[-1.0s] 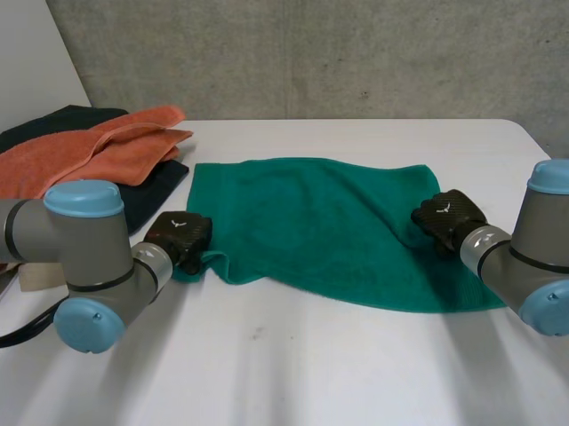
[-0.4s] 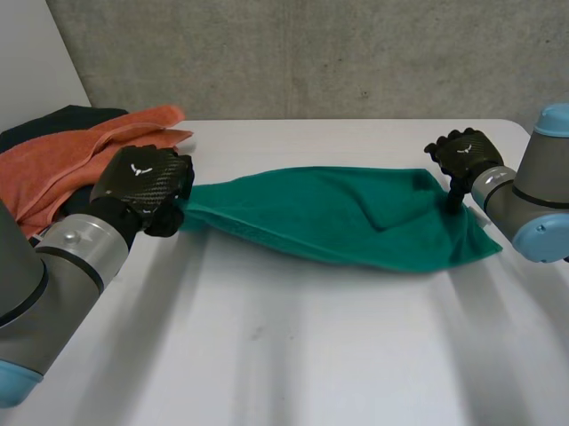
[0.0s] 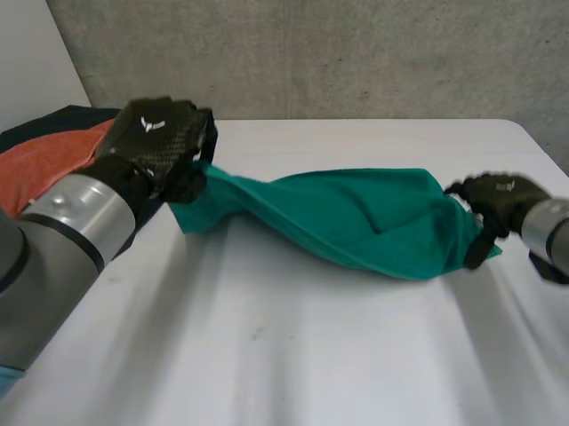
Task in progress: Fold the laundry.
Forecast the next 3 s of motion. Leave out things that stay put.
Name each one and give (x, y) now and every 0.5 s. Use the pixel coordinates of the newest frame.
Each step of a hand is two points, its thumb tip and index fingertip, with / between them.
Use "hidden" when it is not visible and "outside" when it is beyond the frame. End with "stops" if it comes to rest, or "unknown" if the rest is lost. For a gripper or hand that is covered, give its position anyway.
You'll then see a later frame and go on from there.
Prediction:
green towel: (336, 219) (298, 198) (295, 220) (293, 167) (286, 59) (342, 175) (349, 239)
left robot hand: (203, 180)/(205, 165) (210, 118)/(211, 99) (166, 156)/(167, 138) (128, 126)/(131, 111) (103, 34)/(109, 20) (145, 200)/(149, 188) (147, 292)/(152, 280)
right robot hand: (469, 264)/(445, 192) (441, 256)/(441, 229) (485, 234)/(482, 216) (519, 167)/(512, 149) (534, 73)/(528, 54) (501, 210)/(494, 195) (525, 283)/(518, 268)

